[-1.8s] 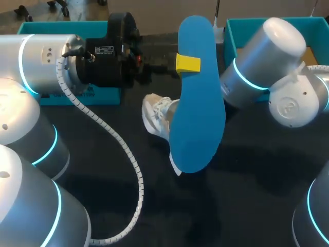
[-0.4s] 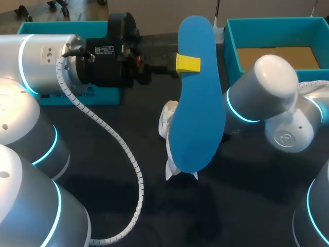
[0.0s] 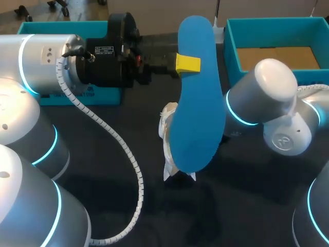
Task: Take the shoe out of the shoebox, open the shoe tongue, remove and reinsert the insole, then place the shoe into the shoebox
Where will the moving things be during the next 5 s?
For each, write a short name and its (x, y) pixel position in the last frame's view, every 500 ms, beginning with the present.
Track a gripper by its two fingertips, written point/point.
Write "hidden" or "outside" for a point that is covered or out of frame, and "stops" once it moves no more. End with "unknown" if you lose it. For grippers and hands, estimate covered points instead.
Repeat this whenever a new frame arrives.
blue and black insole: (198, 97) (198, 97) (198, 97) (198, 97) (198, 97) (198, 97) (198, 97) (198, 97) (195, 96) (179, 90) (164, 85)
robot's left gripper: (201, 66)/(200, 65) (201, 66)/(200, 65) (201, 66)/(200, 65) (201, 66)/(200, 65) (201, 66)/(200, 65) (201, 66)/(200, 65) (201, 66)/(200, 65) (201, 66)/(200, 65) (198, 67)/(198, 67) (180, 75)/(180, 76) (165, 82)/(165, 84)
robot's right gripper: (184, 151)/(194, 152) (176, 139)/(194, 143) (180, 140)/(202, 146) (179, 140)/(202, 146) (179, 126)/(198, 134) (189, 104)/(205, 116) (208, 89)/(215, 106) (220, 83)/(222, 104) stops

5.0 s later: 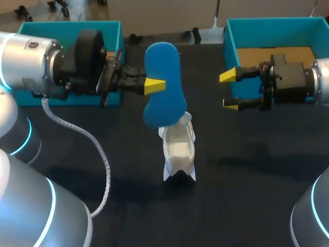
blue and black insole: (164, 85) (166, 80) (168, 84) (170, 94) (174, 102) (183, 104) (193, 106) (201, 106) (203, 106) (203, 109) (204, 112)
robot's left gripper: (165, 82)/(165, 84) (166, 77)/(166, 79) (169, 88)/(169, 90) (165, 104)/(165, 105) (173, 110)/(173, 111) (184, 113)/(184, 114) (198, 115)/(198, 115) (206, 116)/(206, 116) (207, 118)/(206, 119) (198, 110)/(192, 125) (187, 104)/(176, 124)
robot's right gripper: (220, 81)/(223, 103) (220, 81)/(223, 102) (220, 81)/(223, 102) (219, 81)/(222, 103) (211, 80)/(214, 104) (202, 85)/(204, 97) (198, 87)/(200, 98) (198, 88)/(199, 96) (198, 92)/(199, 93) (200, 95)/(200, 96) (200, 99)/(201, 100)

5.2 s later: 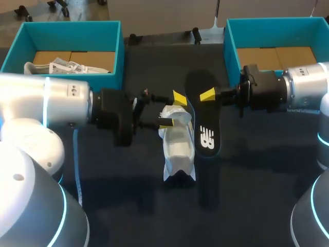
robot's left gripper: (185, 103)/(174, 122) (190, 95)/(173, 114) (192, 80)/(170, 104) (199, 80)/(172, 102) (203, 83)/(173, 101) (207, 84)/(173, 98) (214, 86)/(179, 96) (218, 84)/(183, 92) (221, 81)/(186, 91) (215, 79)/(180, 91) (205, 77)/(173, 92)
robot's right gripper: (200, 100)/(201, 101) (200, 102)/(200, 103) (199, 103)/(200, 104) (199, 105)/(199, 106) (198, 105)/(199, 106) (197, 105)/(197, 106) (195, 105)/(195, 106) (195, 103)/(195, 104) (195, 103)/(195, 104) (197, 102)/(197, 103) (200, 101)/(200, 102)

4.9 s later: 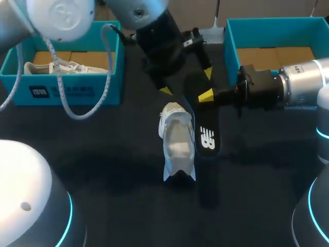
blue and black insole: (204, 114) (207, 112) (213, 111) (215, 111) (214, 112) (210, 112) (206, 113) (201, 115) (197, 117) (196, 118) (195, 121)
robot's left gripper: (206, 77)/(174, 92) (201, 77)/(171, 95) (195, 73)/(172, 95) (188, 73)/(171, 97) (184, 70)/(172, 95) (178, 80)/(172, 102) (178, 81)/(178, 102) (186, 84)/(186, 100) (193, 87)/(193, 96) (197, 90)/(197, 98) (197, 95)/(197, 99)
robot's right gripper: (199, 101)/(199, 102) (203, 99)/(203, 100) (209, 97)/(209, 98) (212, 96)/(212, 97) (211, 99)/(211, 100) (209, 100)/(209, 101) (201, 99)/(202, 100) (195, 101)/(196, 102) (192, 103)/(192, 104) stops

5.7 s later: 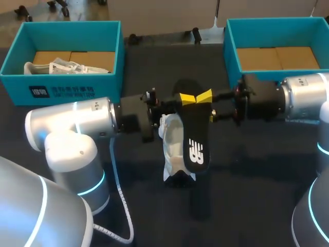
blue and black insole: (193, 125) (184, 129) (179, 124) (176, 118) (176, 118) (176, 119) (176, 119) (175, 117) (169, 111) (157, 103) (156, 103)
robot's left gripper: (194, 101)/(194, 102) (187, 107)/(187, 108) (180, 105)/(180, 107) (180, 103)/(180, 105) (181, 103)/(181, 105) (181, 103)/(180, 105) (180, 103)/(180, 105) (180, 103)/(180, 105) (179, 105)/(179, 107) (170, 106)/(170, 109) (169, 110)/(169, 112)
robot's right gripper: (197, 102)/(199, 114) (212, 104)/(216, 121) (215, 112)/(220, 115) (217, 111)/(220, 112) (216, 111)/(220, 112) (221, 118)/(223, 111) (230, 114)/(224, 103) (229, 113)/(226, 102) (229, 122)/(225, 103) (224, 128)/(221, 107) (225, 130)/(222, 107)

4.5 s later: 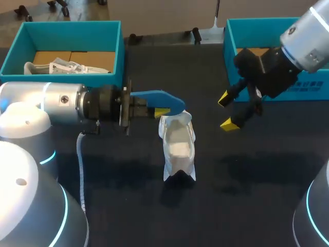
blue and black insole: (157, 103) (156, 103) (154, 110) (155, 118) (159, 123) (163, 127) (170, 133) (174, 137) (178, 141) (180, 144) (180, 146)
robot's left gripper: (170, 106)/(170, 109) (169, 110)/(169, 112) (166, 114)/(166, 116) (165, 123)/(165, 124) (167, 127)/(168, 129) (170, 130)/(171, 132) (176, 135)/(176, 137) (179, 139)/(179, 141) (182, 141)/(183, 143) stops
robot's right gripper: (224, 128)/(221, 107) (225, 130)/(222, 107) (220, 136)/(212, 109) (215, 146)/(206, 120) (211, 153)/(202, 127) (207, 153)/(199, 127) stops

